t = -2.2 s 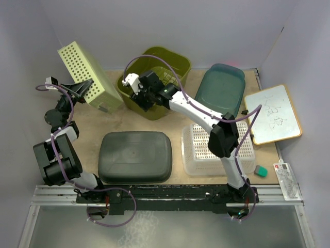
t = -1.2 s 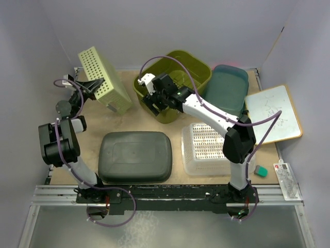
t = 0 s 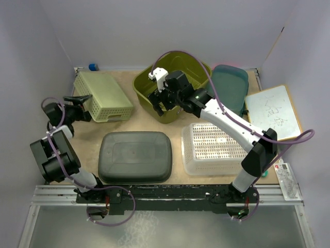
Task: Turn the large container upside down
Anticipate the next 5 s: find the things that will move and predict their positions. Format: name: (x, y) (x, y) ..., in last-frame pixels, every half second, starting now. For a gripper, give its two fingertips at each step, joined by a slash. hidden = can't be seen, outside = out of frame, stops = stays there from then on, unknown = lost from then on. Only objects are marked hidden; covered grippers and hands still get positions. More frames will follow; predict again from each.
large olive-green tub: (172, 86) (172, 86) (172, 86) (172, 86) (172, 86) (172, 86) (172, 86) (172, 86) (171, 86) (169, 89) (165, 93)
pale green perforated basket: (103, 97) (107, 104) (107, 104) (107, 104) (100, 107) (93, 109) (90, 111) stops
robot's left gripper: (95, 109)/(91, 96) (87, 133)/(91, 118) (105, 91)/(118, 80) (113, 92)/(126, 85) (107, 97)/(118, 94) (98, 104)/(109, 104) (88, 113)/(98, 113) (96, 97)/(109, 94) (124, 80)/(136, 76) (123, 102)/(134, 99) (131, 105)/(141, 101)
robot's right gripper: (155, 108)/(168, 96) (157, 111)/(171, 99) (159, 112)/(173, 100) (162, 115)/(177, 103) (162, 116)/(176, 105) (162, 116)/(176, 105) (161, 115)/(175, 104) (143, 88)/(162, 86) (162, 79)/(179, 84) (164, 77)/(181, 82) (145, 82)/(162, 86)

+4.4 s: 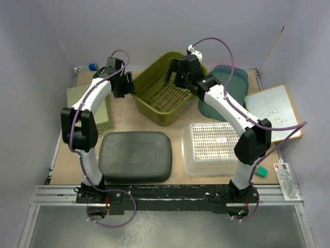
large olive-green tub: (169, 88) (166, 93) (164, 94) (164, 94) (165, 94) (170, 94) (165, 85) (156, 88) (150, 89) (143, 90) (131, 81)
robot's left gripper: (125, 96)/(135, 93) (130, 107)/(140, 104) (123, 97)/(134, 93) (107, 96)/(119, 90) (108, 100)/(119, 94) (110, 101)/(121, 95) (108, 103)/(119, 96) (106, 105)/(117, 99) (93, 95)/(106, 88) (92, 94)/(104, 86) (90, 77)/(102, 70)
robot's right gripper: (166, 77)/(183, 83) (151, 80)/(168, 85) (137, 84)/(154, 87) (133, 79)/(148, 82) (135, 85)/(143, 86) (137, 88)/(146, 88) (135, 91)/(137, 91) (132, 103)/(132, 103) (129, 106)/(133, 102) (125, 101)/(125, 101) (124, 71)/(124, 71)

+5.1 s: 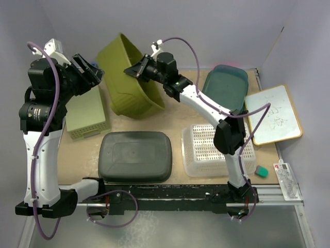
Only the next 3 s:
large olive-green tub: (129, 79) (124, 84) (132, 87) (142, 90) (148, 94) (152, 94) (152, 94)
robot's left gripper: (90, 78)/(103, 71) (93, 82)/(105, 75) (96, 84)/(108, 77) (101, 86)/(112, 79) (103, 90)/(115, 82) (98, 97)/(111, 90) (91, 115)/(105, 108)
robot's right gripper: (126, 70)/(127, 71) (131, 69)/(131, 70) (155, 75)/(155, 75) (170, 85)/(170, 92) (174, 88)/(184, 99) (191, 86)/(207, 89) (207, 122)/(225, 120)

